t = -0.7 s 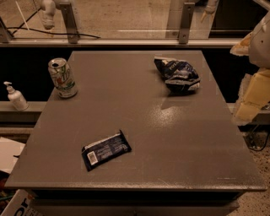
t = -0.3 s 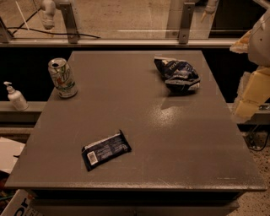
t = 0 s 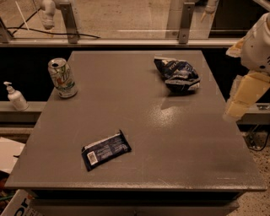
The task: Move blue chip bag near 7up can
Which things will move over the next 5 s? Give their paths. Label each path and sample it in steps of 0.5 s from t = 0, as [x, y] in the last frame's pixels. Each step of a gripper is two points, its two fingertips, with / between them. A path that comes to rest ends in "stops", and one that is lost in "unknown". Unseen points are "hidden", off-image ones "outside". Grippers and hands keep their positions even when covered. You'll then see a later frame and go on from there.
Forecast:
blue chip bag: [178, 75] [178, 75] [178, 75] [178, 75] [178, 75] [178, 75] [175, 71] [175, 69] [172, 68] [166, 66] [149, 66]
robot gripper: [226, 118]/[227, 53] [214, 115]/[222, 56] [202, 108]/[215, 55] [193, 99]/[209, 51] [191, 94]/[209, 51] [188, 92]/[206, 57] [188, 85]/[195, 70] [188, 80]/[191, 73] [186, 76]/[187, 73] [179, 73]/[180, 71] [163, 73]/[164, 70]

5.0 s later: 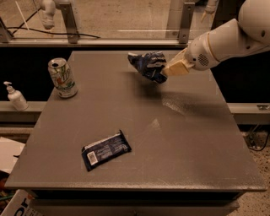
blue chip bag: [149, 66] [143, 67] [126, 72] [104, 80] [91, 87] [83, 91] [81, 92] [78, 94] [77, 96] stops
7up can: [63, 78] [63, 78] [63, 78] [63, 78] [58, 80] [51, 81] [49, 82] [47, 82] [45, 82] stops
robot gripper: [163, 73]/[164, 70] [158, 73]/[159, 71] [141, 78]/[142, 76] [119, 87]/[120, 85] [105, 97]/[106, 94] [96, 103]/[97, 100] [93, 104]/[94, 101] [90, 109]/[93, 98] [92, 118]/[99, 87] [97, 121]/[107, 76] [108, 107]/[121, 64]

